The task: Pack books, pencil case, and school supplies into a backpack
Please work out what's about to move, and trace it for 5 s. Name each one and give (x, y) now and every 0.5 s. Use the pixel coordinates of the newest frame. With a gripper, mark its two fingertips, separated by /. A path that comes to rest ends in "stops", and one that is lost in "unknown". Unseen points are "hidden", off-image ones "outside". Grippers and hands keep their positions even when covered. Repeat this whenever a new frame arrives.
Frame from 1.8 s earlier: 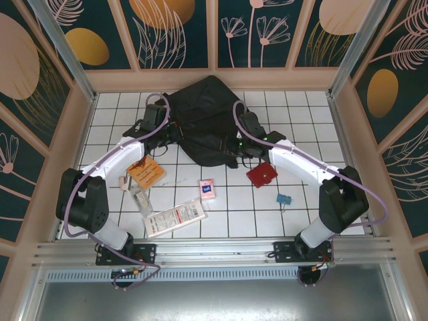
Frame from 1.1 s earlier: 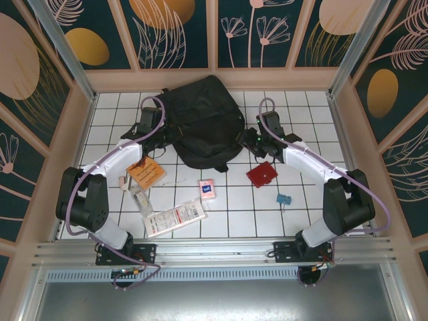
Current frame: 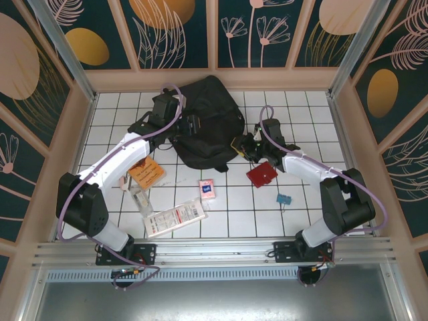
black backpack: (203, 122) (203, 122) (203, 122) (203, 122) (203, 122) (203, 122) (203, 122) (200, 115) (199, 112) (199, 119) (198, 119)
left gripper: (199, 120)/(199, 130) (200, 121)/(200, 131) (219, 128)/(218, 139) (228, 144)/(223, 155) (230, 148)/(224, 159) (228, 149)/(224, 156) (227, 150)/(225, 153) (222, 128)/(220, 131) (221, 110)/(219, 113) (218, 100)/(217, 104) (217, 102)/(216, 106)
right gripper: (232, 144)/(241, 156) (231, 148)/(241, 158) (232, 149)/(241, 159) (232, 149)/(241, 159) (232, 149)/(241, 159) (232, 149)/(240, 158) (232, 150)/(240, 158) (236, 133)/(242, 140) (240, 115)/(245, 122) (245, 102)/(253, 110) (253, 146)/(268, 162)

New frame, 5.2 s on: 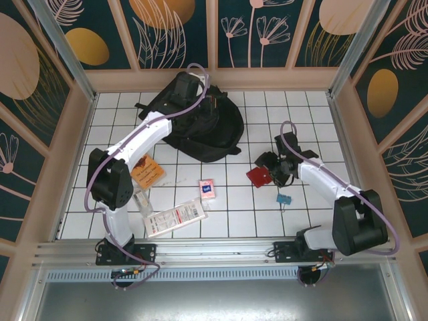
black backpack: (197, 119) (201, 121) (201, 120) (202, 120) (201, 118) (200, 119) (200, 119) (201, 120) (203, 120) (206, 120) (209, 124)
red wallet: (261, 175) (259, 173) (252, 167) (241, 156) (231, 152) (239, 145) (246, 137) hidden hidden hidden hidden
left gripper: (216, 102)/(216, 106) (220, 104)/(220, 108) (225, 107)/(225, 111) (226, 108)/(226, 112) (226, 108)/(226, 112) (221, 104)/(221, 108) (215, 99)/(215, 103) (214, 95)/(214, 99) (216, 91)/(216, 95) (218, 87)/(218, 91) (219, 96)/(219, 100)
right gripper: (256, 163)/(274, 183) (254, 166)/(272, 187) (250, 161)/(267, 180) (243, 151)/(256, 165) (239, 154)/(245, 162) (245, 146)/(250, 152) (252, 138)/(254, 143) (248, 130)/(250, 135) (237, 122)/(241, 127) (226, 114)/(231, 120) (232, 123)/(242, 132)

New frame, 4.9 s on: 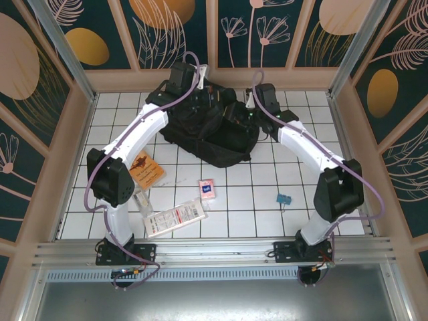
blue binder clip: (284, 200) (284, 200) (284, 200) (284, 200) (284, 200) hidden hidden (230, 123) hidden hidden hidden
left gripper: (219, 95)/(219, 99) (220, 98)/(220, 102) (221, 100)/(221, 104) (221, 100)/(221, 104) (221, 100)/(221, 104) (220, 98)/(220, 102) (219, 95)/(219, 99) (221, 91)/(221, 95) (225, 85)/(225, 89) (223, 81)/(223, 85) (219, 82)/(219, 86)
right gripper: (225, 115)/(234, 123) (261, 155)/(275, 169) (279, 194)/(291, 217) (278, 195)/(286, 218) (281, 195)/(285, 211) (279, 177)/(281, 186) (264, 133)/(268, 140) (233, 121)/(237, 126) (221, 116)/(226, 122) (224, 107)/(232, 117) (226, 112)/(234, 123)

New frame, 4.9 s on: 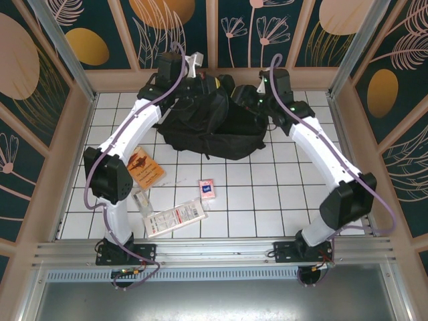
black backpack: (211, 118) (208, 118) (208, 118) (208, 118) (208, 118) (209, 117) (209, 116) (209, 115) (210, 116) (213, 122) (214, 127)
pink tissue pack: (207, 189) (207, 189) (207, 189) (207, 189) (208, 189) (214, 162) (221, 134) (223, 114) (219, 119) (218, 127) hidden
left gripper: (219, 82)/(219, 86) (217, 85)/(217, 89) (216, 87)/(216, 91) (217, 88)/(217, 92) (217, 88)/(217, 92) (218, 84)/(218, 89) (219, 81)/(219, 85) (219, 78)/(220, 82) (219, 78)/(220, 82) (223, 88)/(223, 92) (226, 97)/(226, 101)
right gripper: (232, 98)/(241, 108) (203, 169)/(204, 182) (189, 185)/(223, 186) (192, 191)/(221, 190) (198, 192)/(218, 191) (208, 162)/(223, 163) (218, 132)/(227, 136) (224, 106)/(231, 113) (231, 99)/(242, 112) (235, 90)/(248, 110) (231, 89)/(242, 106)

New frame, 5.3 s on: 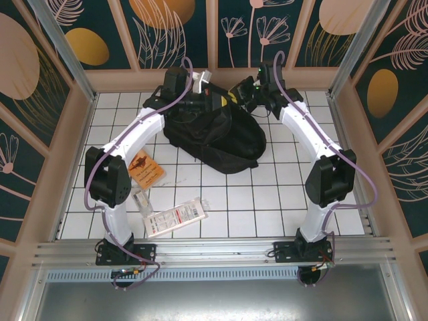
flat white stationery package: (175, 218) (175, 218) (175, 218) (175, 218) (175, 218) (175, 218) (175, 218) (175, 218) (175, 218) (187, 206) (207, 185)
left gripper: (226, 100)/(226, 104) (231, 102)/(230, 111) (243, 116)/(241, 126) (240, 124)/(236, 132) (236, 130)/(232, 135) (229, 122)/(227, 126) (221, 108)/(221, 112) (221, 107)/(220, 111) (220, 107)/(220, 111) (219, 105)/(219, 109) (217, 103)/(217, 107)
right gripper: (229, 93)/(237, 103) (232, 95)/(237, 104) (234, 96)/(238, 104) (236, 96)/(240, 104) (237, 96)/(241, 105) (238, 89)/(244, 101) (234, 96)/(243, 110) (220, 138)/(231, 149) (207, 179)/(219, 188) (207, 184)/(218, 191) (218, 164)/(224, 170)

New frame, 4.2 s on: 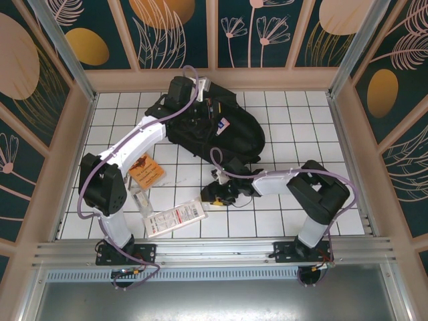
black backpack: (211, 125) (211, 124) (210, 124) (209, 123) (213, 123) (221, 121) stops
red wallet: hidden hidden hidden hidden (210, 128) (220, 124) (223, 123) hidden hidden hidden (219, 117)
pink tissue pack: (221, 126) (220, 125) (219, 125) (219, 124) (221, 124) (227, 122) (231, 124) (233, 122) hidden hidden hidden
flat white stationery package: (175, 218) (195, 197) (215, 177) (235, 156) (240, 118) (241, 101) (239, 92) (233, 103) (226, 110) (219, 118) hidden
left gripper: (220, 106)/(220, 110) (218, 104)/(218, 108) (216, 102)/(216, 106) (214, 100)/(214, 104) (217, 91)/(217, 95) (221, 81)/(221, 85) (223, 82)/(223, 86) (224, 77)/(225, 81) (222, 77)/(222, 81) (219, 76)/(220, 80) (218, 80)/(219, 84)
right gripper: (201, 196)/(215, 204) (212, 176)/(220, 183) (222, 156)/(226, 161) (232, 136)/(231, 140) (249, 94)/(249, 98) (244, 63)/(243, 67) (242, 59)/(241, 63) (234, 76)/(233, 80) (228, 91)/(234, 98) (221, 106)/(234, 115) (235, 98)/(256, 116)

